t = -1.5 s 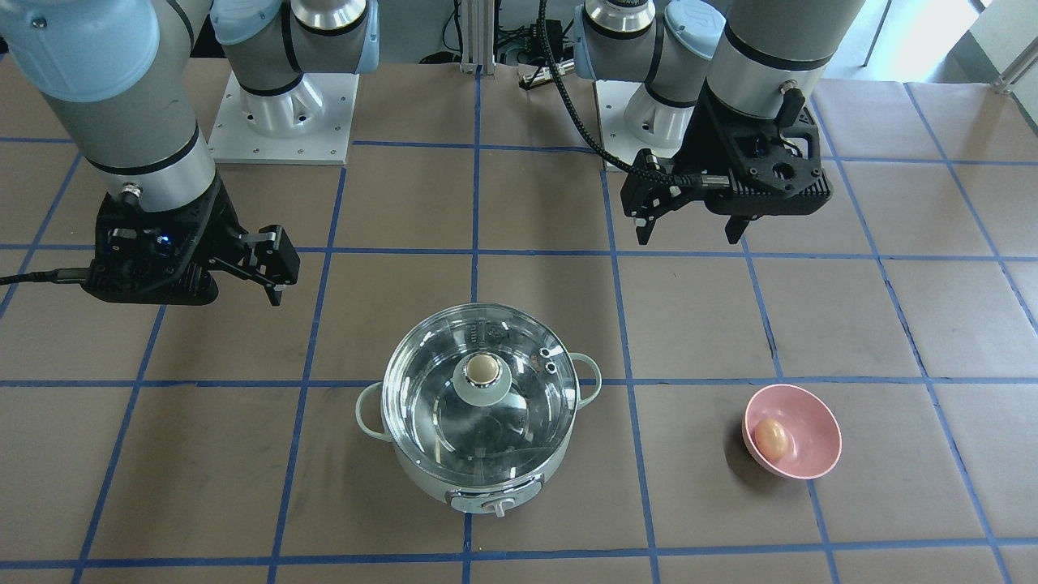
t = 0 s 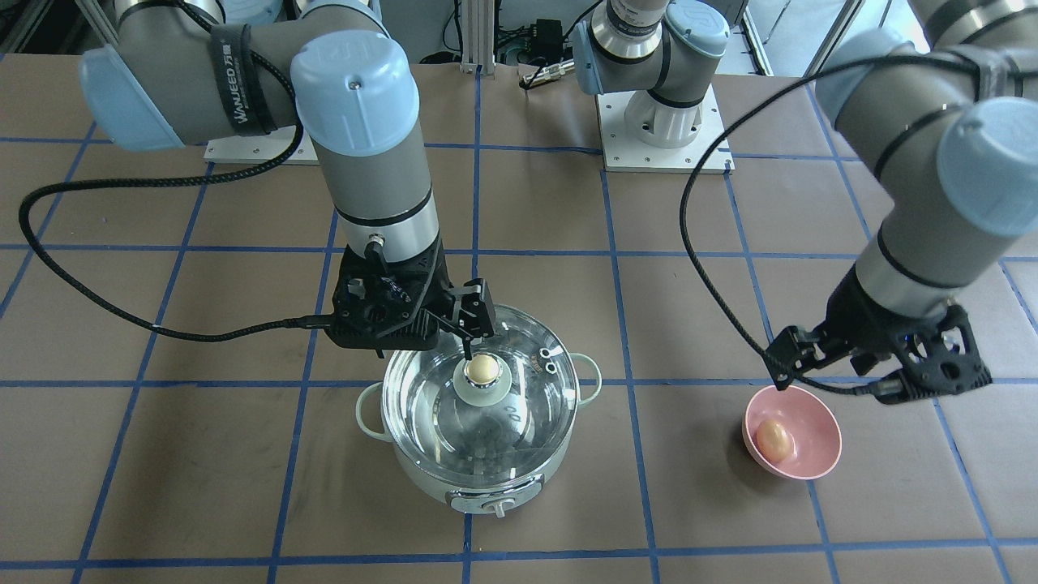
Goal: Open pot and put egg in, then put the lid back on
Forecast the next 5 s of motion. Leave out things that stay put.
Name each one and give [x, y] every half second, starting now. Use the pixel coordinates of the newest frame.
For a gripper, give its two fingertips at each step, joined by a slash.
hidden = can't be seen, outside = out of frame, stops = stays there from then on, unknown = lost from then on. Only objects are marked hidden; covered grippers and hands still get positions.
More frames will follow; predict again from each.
glass pot lid with knob: [480, 389] [480, 389] [480, 389] [480, 389] [480, 387] [468, 380] [442, 366] [361, 349] [294, 338] [234, 328] [174, 319]
brown egg: [772, 438] [772, 438] [772, 438] [773, 439] [774, 440] [780, 442] [789, 444] [789, 444] [733, 432] [654, 414] [574, 395]
robot's left gripper: [852, 370]/[779, 384] [844, 440]/[776, 447] [831, 432]/[774, 438] [824, 428]/[768, 433] [817, 427]/[762, 431] [815, 430]/[760, 434] [808, 435]/[760, 439] [795, 437]/[768, 440] [810, 427]/[780, 430] [737, 390]/[704, 395] [606, 374]/[573, 381]
robot's right gripper: [466, 356]/[387, 354] [488, 385]/[414, 379] [500, 393]/[428, 386] [508, 390]/[437, 384] [499, 388]/[457, 385] [498, 374]/[459, 372] [466, 352]/[425, 351] [385, 331]/[343, 331] [247, 315]/[202, 316] [164, 306]/[118, 306] [165, 305]/[119, 305]

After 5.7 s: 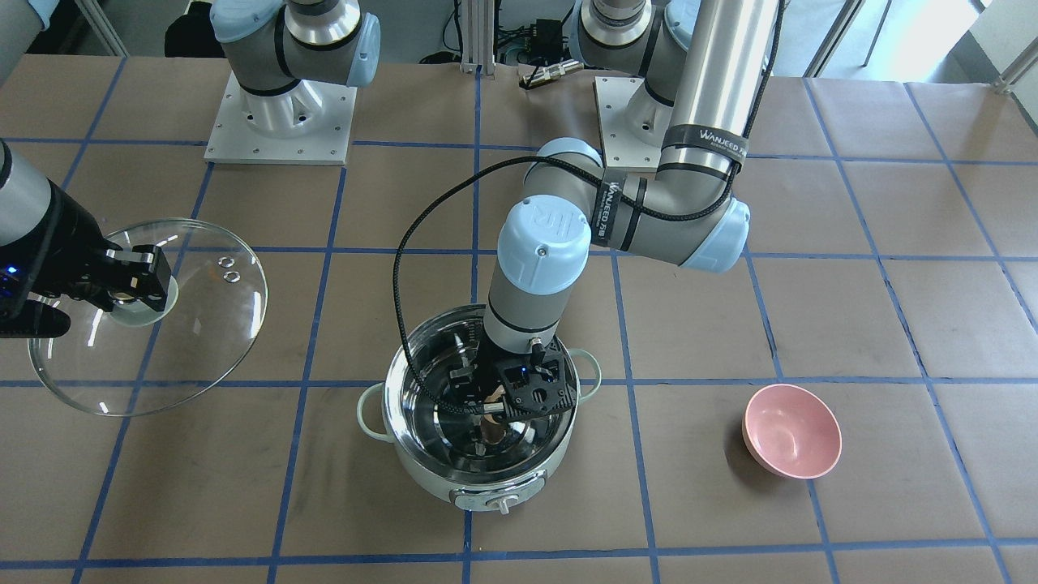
glass pot lid with knob: [149, 318] [146, 316] [184, 317] [222, 318] [294, 334] [406, 367] [435, 372] [461, 376] [482, 379] stops
brown egg: [495, 407] [490, 407] [475, 406] [460, 405] [451, 393] [448, 371] hidden hidden hidden hidden hidden
robot's left gripper: [510, 402]/[478, 408] [506, 411]/[475, 417] [523, 394]/[459, 405] [573, 303]/[502, 313] [673, 238]/[599, 242] [691, 229]/[614, 226] [707, 220]/[630, 218] stops
robot's right gripper: [162, 305]/[116, 305] [160, 304]/[114, 304] [161, 303]/[115, 303] [213, 298]/[166, 301] [314, 314]/[269, 319] [424, 350]/[382, 353] [480, 361]/[440, 364] [496, 367]/[456, 370] stops

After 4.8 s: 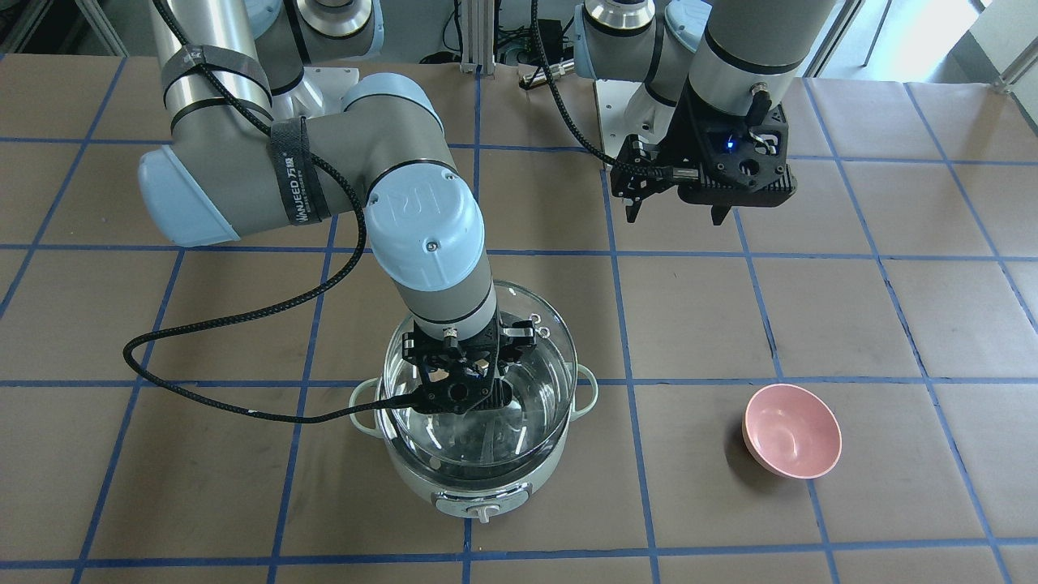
robot's right gripper: [501, 370]/[463, 374] [500, 373]/[461, 376] [499, 376]/[460, 379] [498, 380]/[459, 383] [498, 383]/[459, 387] [497, 389]/[457, 393] [496, 390]/[457, 394] [507, 381]/[443, 389] [458, 337]/[378, 342] [285, 288]/[197, 284] [245, 264]/[155, 259]

